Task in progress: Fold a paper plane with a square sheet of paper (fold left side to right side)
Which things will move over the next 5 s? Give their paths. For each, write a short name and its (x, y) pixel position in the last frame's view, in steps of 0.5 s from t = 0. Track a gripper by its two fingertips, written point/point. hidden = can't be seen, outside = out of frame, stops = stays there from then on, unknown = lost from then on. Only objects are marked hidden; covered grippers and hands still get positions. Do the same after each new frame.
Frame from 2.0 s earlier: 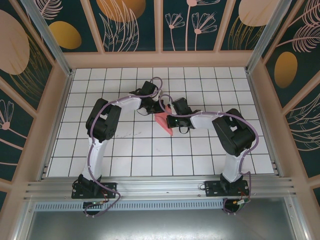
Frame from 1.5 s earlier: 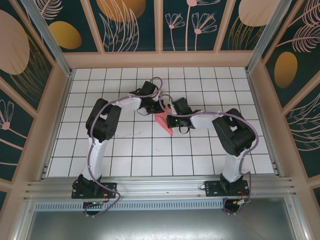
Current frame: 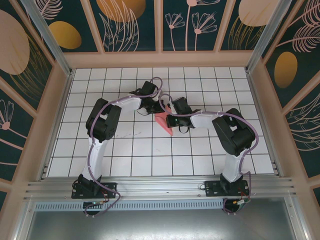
robot's left gripper: (163, 111)/(164, 111) (163, 111)/(164, 111) (164, 111)/(164, 111) (164, 111)/(164, 111) (164, 111)/(165, 111) (164, 111)/(165, 111) (164, 111)/(165, 111) (159, 100)/(163, 100) (143, 100)/(147, 99) (150, 114)/(152, 114) (160, 120)/(161, 120)

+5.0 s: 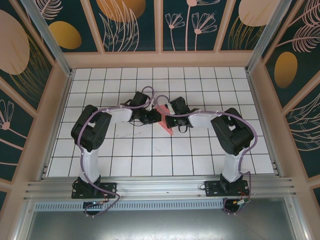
robot's right gripper: (168, 121)/(168, 121) (168, 121)/(168, 121) (168, 121)/(168, 121) (168, 121)/(168, 121) (168, 119)/(171, 118) (166, 117)/(167, 117) (164, 128)/(164, 128) (167, 131)/(168, 131) (168, 133)/(169, 133) (169, 134)/(169, 134) (173, 138)/(173, 138)

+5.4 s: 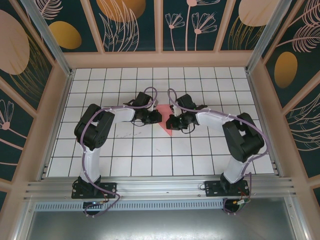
robot's left gripper: (159, 121)/(161, 120) (159, 120)/(162, 120) (160, 125)/(161, 124) (164, 127)/(164, 127) (164, 127)/(164, 126) (163, 126)/(164, 126) (153, 118)/(154, 118) (155, 114)/(156, 114) (163, 121)/(164, 121) stops
robot's right gripper: (167, 128)/(167, 128) (169, 132)/(169, 132) (169, 132)/(169, 132) (169, 132)/(169, 132) (169, 132)/(169, 132) (169, 132)/(169, 132) (169, 132)/(169, 132) (169, 132)/(169, 132) (169, 132)/(169, 132) (171, 135)/(171, 135) (175, 135)/(176, 135)

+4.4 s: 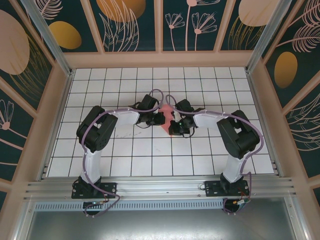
robot's left gripper: (163, 121)/(164, 121) (163, 121)/(165, 121) (150, 106)/(157, 105) (150, 119)/(157, 116) (155, 120)/(161, 117) (158, 119)/(162, 117) (160, 118)/(163, 116) (161, 115)/(164, 113) (162, 113)/(165, 112) stops
robot's right gripper: (170, 134)/(170, 134) (174, 137)/(174, 137) (172, 118)/(179, 118) (170, 120)/(171, 120) (171, 120)/(171, 120) (171, 119)/(174, 119) (165, 122)/(172, 119) (163, 126)/(171, 124) (164, 126)/(171, 125) stops

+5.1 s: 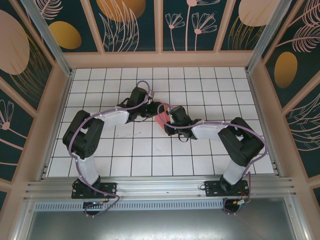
robot's left gripper: (160, 111)/(164, 109) (150, 108)/(156, 105) (155, 119)/(160, 117) (159, 119)/(164, 117) stops
robot's right gripper: (167, 127)/(169, 126) (166, 128)/(167, 128) (168, 130)/(169, 130) (168, 130)/(168, 130) (167, 129)/(168, 129) (167, 130)/(168, 130) (166, 129)/(169, 129) (170, 116)/(174, 117) (168, 119)/(171, 119) (170, 119)/(171, 119) (171, 121)/(171, 121)

